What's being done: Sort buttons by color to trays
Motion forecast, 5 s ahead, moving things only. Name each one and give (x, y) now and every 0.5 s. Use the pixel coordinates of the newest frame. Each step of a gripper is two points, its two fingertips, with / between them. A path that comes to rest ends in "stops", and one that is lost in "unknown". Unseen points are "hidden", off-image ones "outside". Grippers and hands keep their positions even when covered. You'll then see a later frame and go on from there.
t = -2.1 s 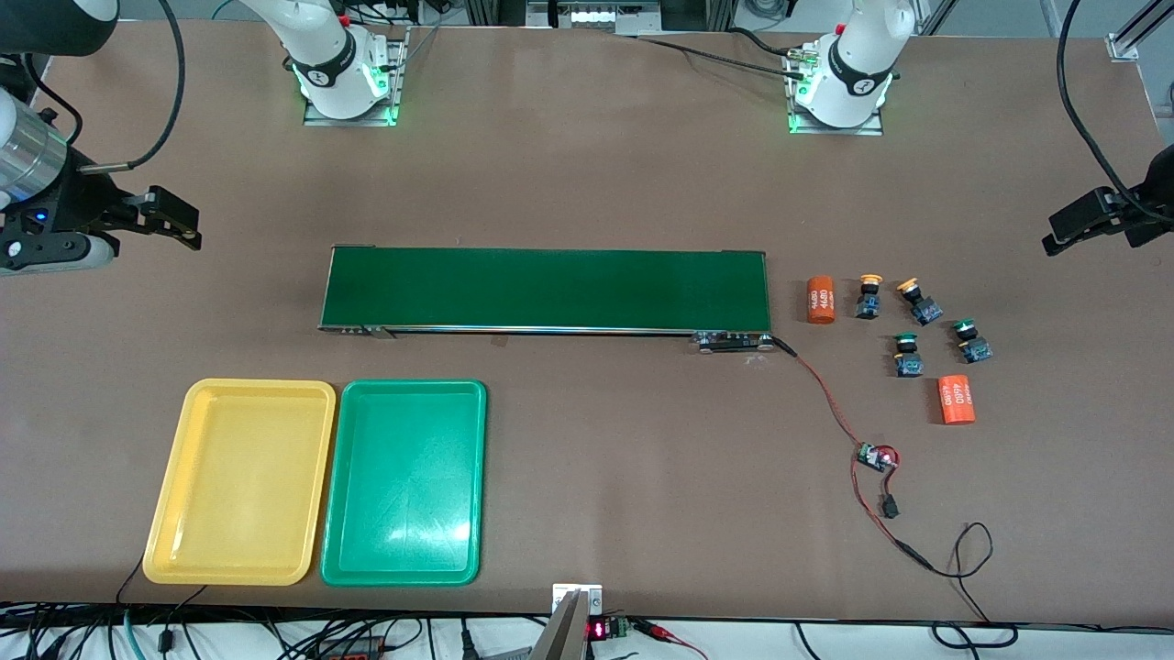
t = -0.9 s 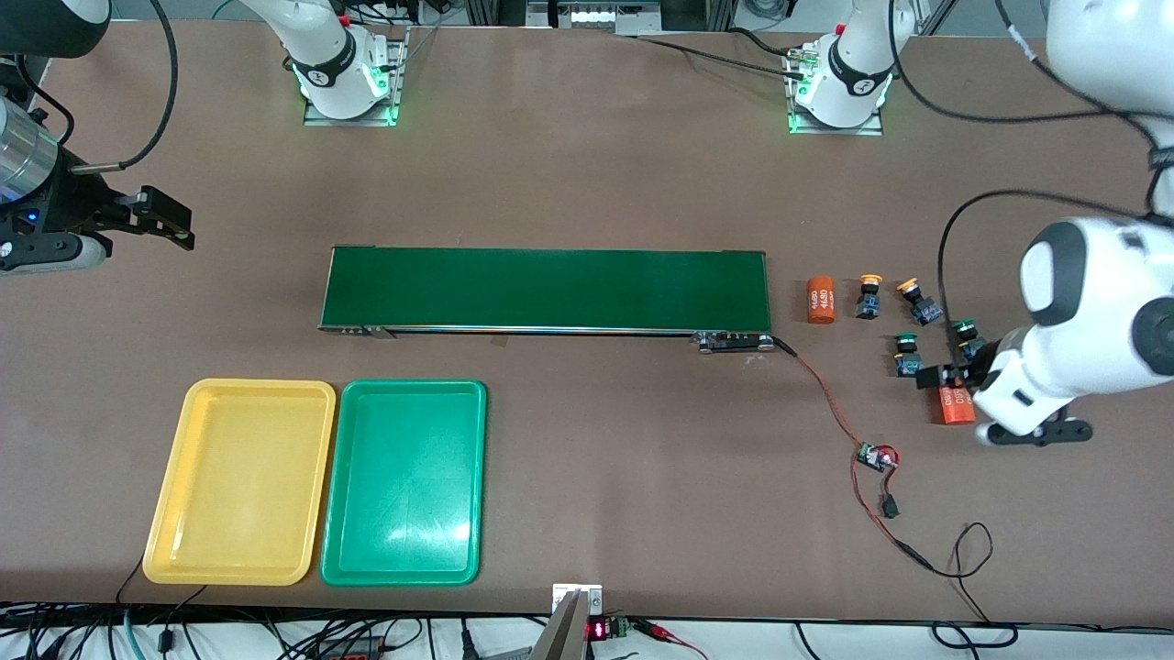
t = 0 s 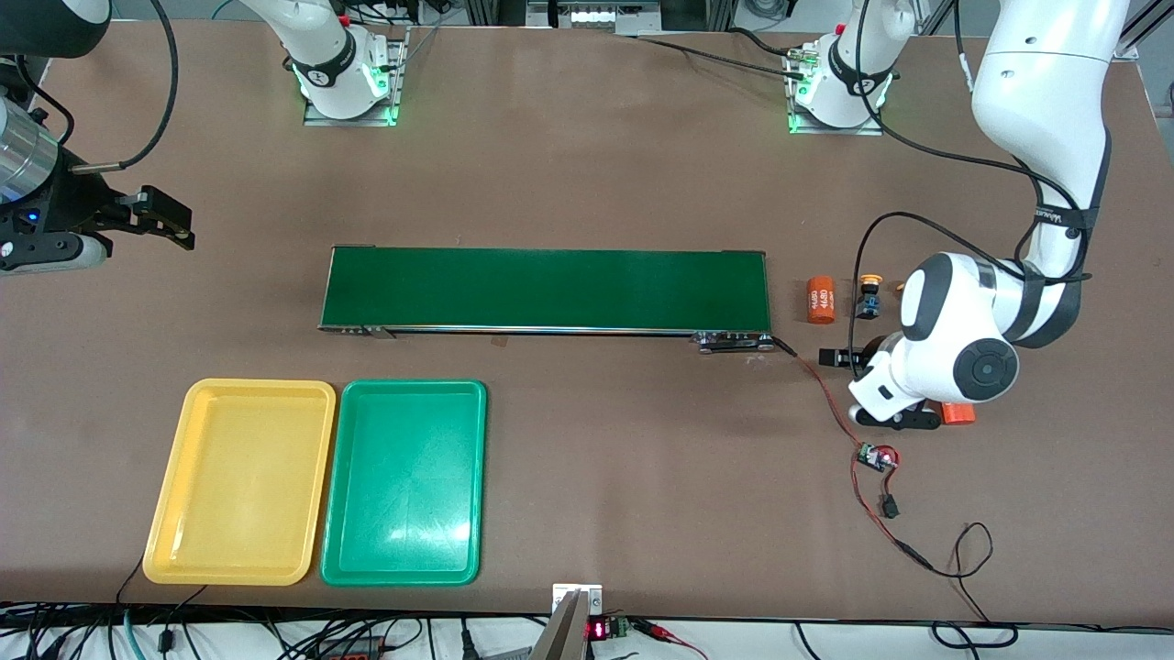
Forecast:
robot's left gripper: (827, 357)/(877, 359) (821, 326)/(871, 330) (810, 312)/(857, 316) (800, 304)/(847, 307) (807, 305)/(841, 307) (822, 323)/(847, 323) (806, 301)/(832, 310) (785, 285)/(799, 308) (761, 284)/(768, 309) (718, 287)/(723, 312) (706, 277)/(709, 302)

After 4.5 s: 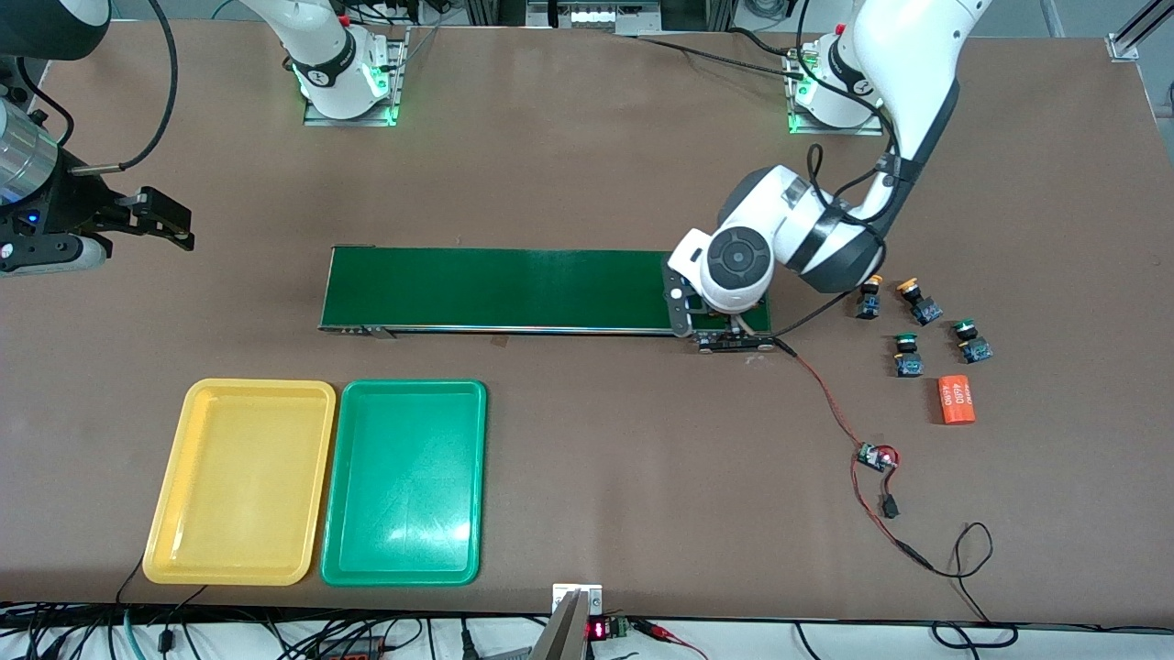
orange cylinder: hidden hidden hidden (696, 282) (684, 281) (673, 281) (661, 280) (651, 280) (640, 280) (628, 280) (617, 280)
orange cylinder: (956, 398) (956, 398) (956, 398) (956, 398) (956, 398) (956, 398) (956, 398) (956, 398) (956, 398) (942, 398) (901, 381)
robot's left gripper: (720, 288)/(725, 313) (706, 277)/(709, 302) (737, 279)/(743, 329) (876, 352)/(891, 412) (936, 388)/(975, 433) (957, 399)/(1011, 431) (962, 407)/(1015, 425) (949, 407)/(999, 416) (937, 403)/(984, 409) (928, 402)/(952, 406) (895, 388)/(920, 399)

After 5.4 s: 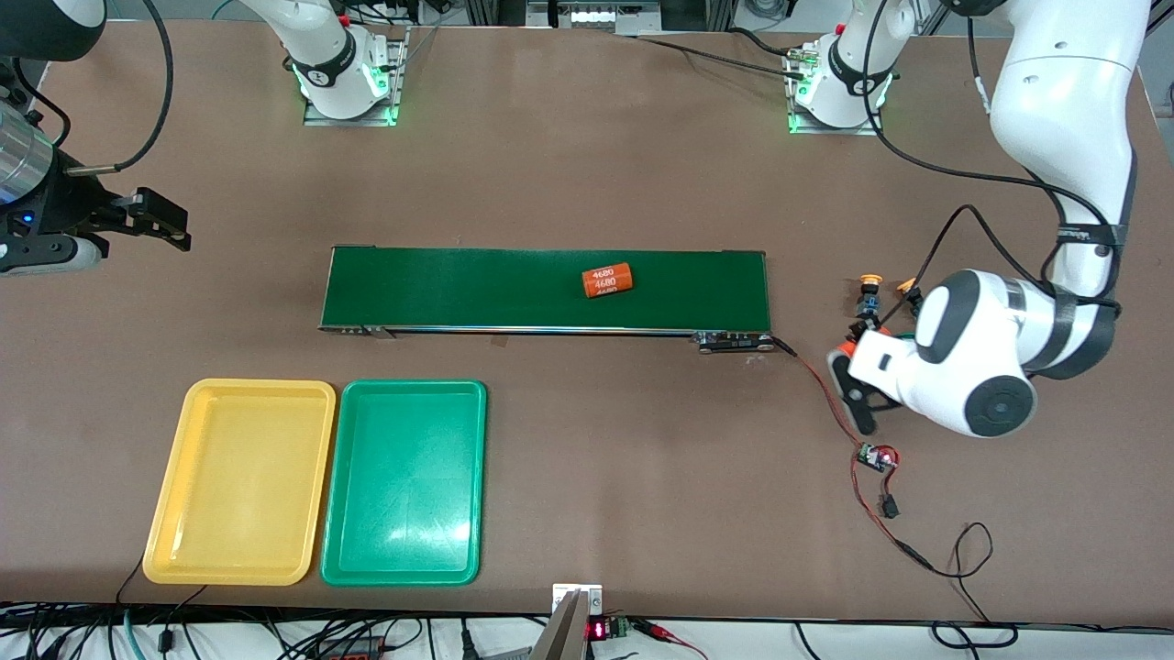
orange cylinder: (607, 279) (596, 279) (584, 280) (572, 281) (560, 281) (549, 282) (538, 282) (528, 282) (517, 282) (506, 282) (496, 282)
orange cylinder: (855, 350) (807, 328) (759, 306) (712, 284) (713, 284) (713, 284) (705, 283) (695, 281) (684, 280) (673, 280) (663, 280)
robot's left gripper: (852, 339)/(863, 364) (790, 304)/(790, 332) (738, 277)/(738, 304) (724, 266)/(727, 292) (727, 272)/(731, 304) (729, 245)/(756, 291) (763, 273)/(814, 299) (833, 319)/(890, 336) (859, 323)/(913, 334) (861, 326)/(912, 336) (846, 322)/(892, 331)

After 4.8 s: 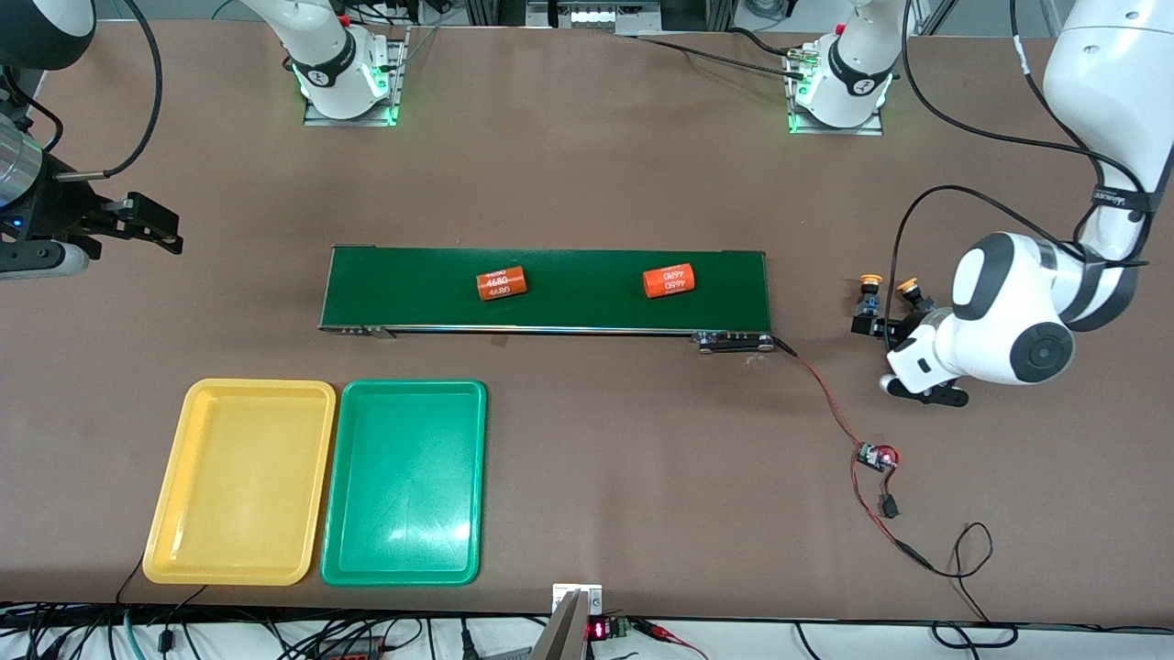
orange cylinder: (501, 282) (490, 282) (479, 282) (468, 282) (457, 282) (447, 282) (437, 282) (427, 282) (416, 282) (405, 282) (395, 283)
orange cylinder: (668, 280) (657, 280) (646, 280) (635, 280) (625, 280) (616, 280) (606, 280) (595, 280) (585, 280) (574, 280) (563, 280)
yellow push button: (869, 295) (869, 295) (869, 295) (869, 295) (859, 298) (831, 296) (764, 280) (725, 281) (712, 291) (701, 293) (691, 293)
robot's left gripper: (857, 326)/(906, 334) (848, 314)/(895, 322) (843, 305)/(887, 312) (840, 300)/(881, 306) (848, 301)/(864, 304) (829, 307)/(846, 312) (742, 284)/(760, 287) (708, 294)/(725, 297) (704, 299)/(738, 304) (757, 338)/(807, 337) (855, 376)/(907, 367)
robot's right gripper: (102, 253)/(177, 248) (113, 258)/(185, 253) (113, 258)/(185, 253) (113, 258)/(186, 253) (114, 258)/(186, 253) (120, 259)/(192, 253) (122, 259)/(194, 253) (124, 259)/(197, 252) (135, 265)/(206, 256) (151, 261)/(218, 250) (155, 260)/(221, 249)

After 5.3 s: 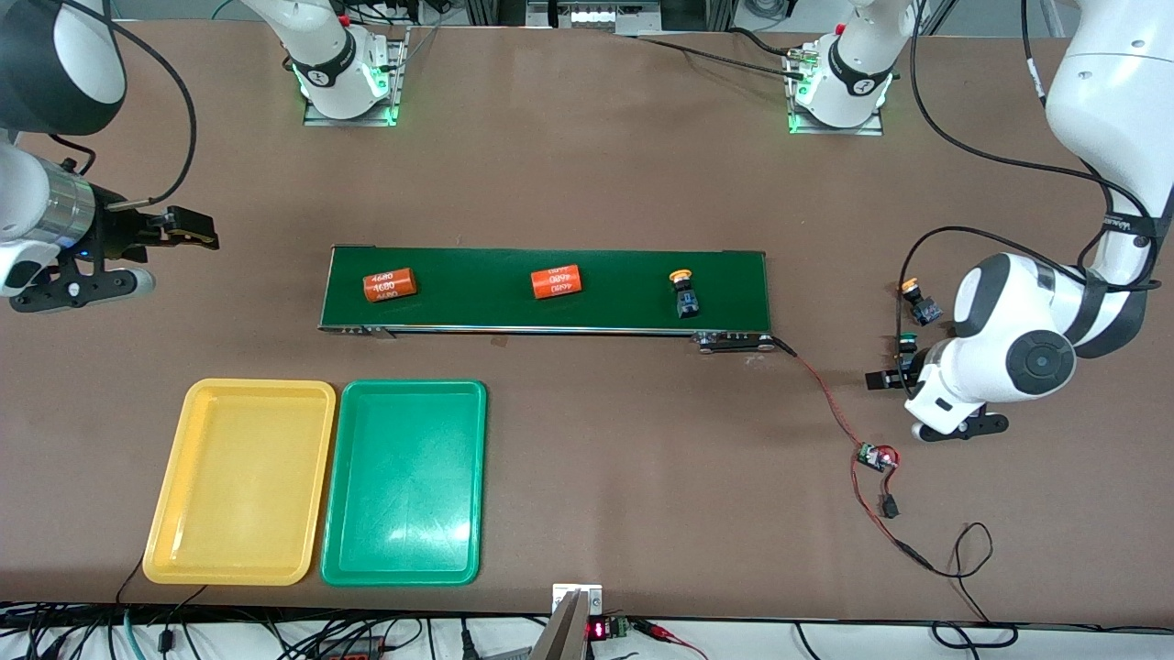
orange cylinder: (389, 284) (378, 286) (368, 286) (357, 287) (346, 288) (335, 293) (324, 299) (299, 306) (278, 327) stops
orange cylinder: (556, 280) (545, 285) (534, 285) (524, 285) (513, 284) (502, 284) (491, 284) (479, 284) (469, 283) (458, 282) (448, 282)
yellow push button: (684, 293) (674, 293) (662, 293) (651, 293) (639, 293) (629, 293) (619, 293) (608, 293) (596, 292) (585, 292) (575, 292)
green push button: (906, 354) (906, 354) (900, 353) (892, 353) (885, 352) (811, 328) (732, 302) (693, 288) (700, 289) (696, 290) (686, 290)
robot's left gripper: (875, 381)/(926, 373) (892, 378)/(942, 381) (878, 363)/(925, 368) (879, 363)/(913, 366) (874, 362)/(894, 365) (796, 333)/(818, 336) (725, 300)/(747, 302) (694, 286)/(716, 289) (690, 302)/(733, 306) (790, 336)/(842, 334) (895, 334)/(942, 325)
robot's right gripper: (147, 255)/(213, 243) (145, 215)/(209, 204) (181, 190)/(240, 181) (257, 223)/(314, 217) (340, 215)/(395, 214) (384, 231)/(438, 230) (391, 229)/(444, 231) (389, 231)/(442, 233) (384, 233)/(438, 236) (390, 237)/(443, 239) (427, 240)/(478, 243)

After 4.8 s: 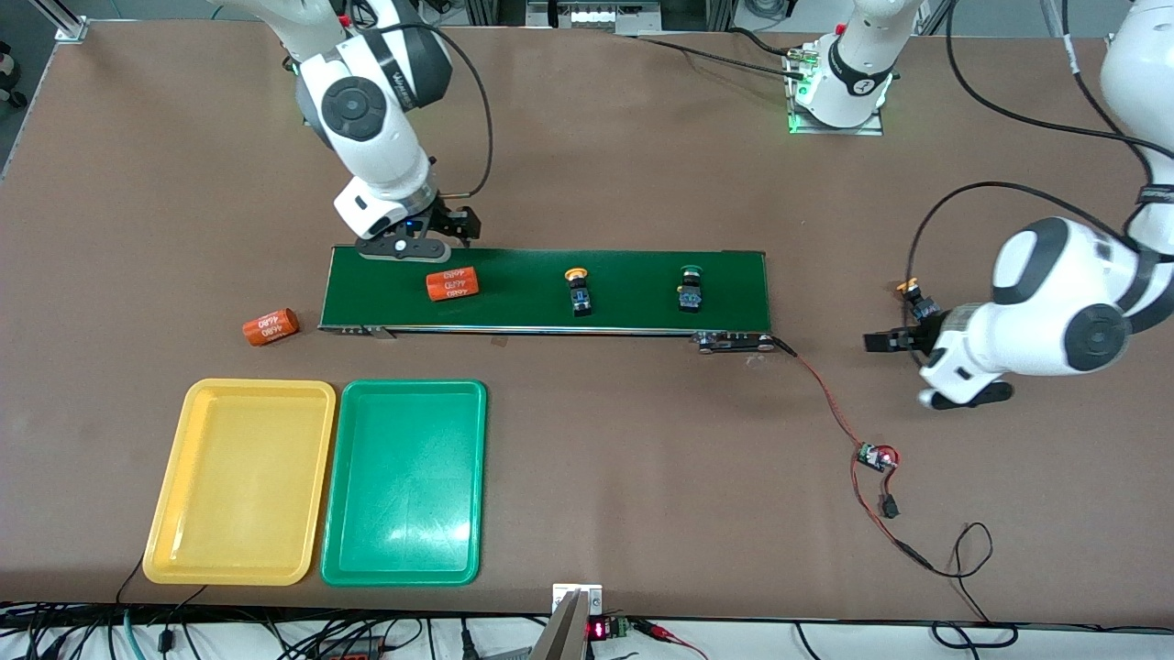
orange cylinder: (451, 282) (442, 283) (432, 284) (422, 284) (410, 284) (398, 283) (387, 282) (378, 282) (368, 282) (358, 280) (346, 280)
yellow push button: (578, 292) (569, 292) (558, 292) (547, 291) (536, 290) (526, 290) (516, 290) (506, 290) (494, 290) (488, 290) hidden
green push button: (690, 290) (679, 289) (670, 288) (659, 288) (648, 288) (638, 288) (627, 288) (616, 288) (606, 288) (595, 288) (585, 287)
yellow push button: (919, 301) (919, 301) (919, 301) (919, 301) (919, 301) (906, 310) (876, 316) (785, 302) hidden (719, 292) (717, 294)
robot's left gripper: (869, 340)/(918, 333) (933, 321)/(976, 307) (905, 316)/(943, 303) (917, 319)/(957, 306) (909, 316)/(948, 303) (910, 313)/(928, 308) (875, 333)/(896, 331) (753, 306)/(776, 306) (718, 293)/(740, 294) (719, 300)/(741, 302) (703, 301)/(750, 304)
robot's right gripper: (413, 241)/(465, 244) (433, 252)/(484, 249) (435, 262)/(487, 257) (436, 261)/(488, 256) (436, 260)/(488, 257) (446, 270)/(497, 268) (445, 273)/(495, 272) (447, 271)/(497, 272) (450, 273)/(500, 274) (457, 284)/(505, 285) (471, 301)/(494, 302)

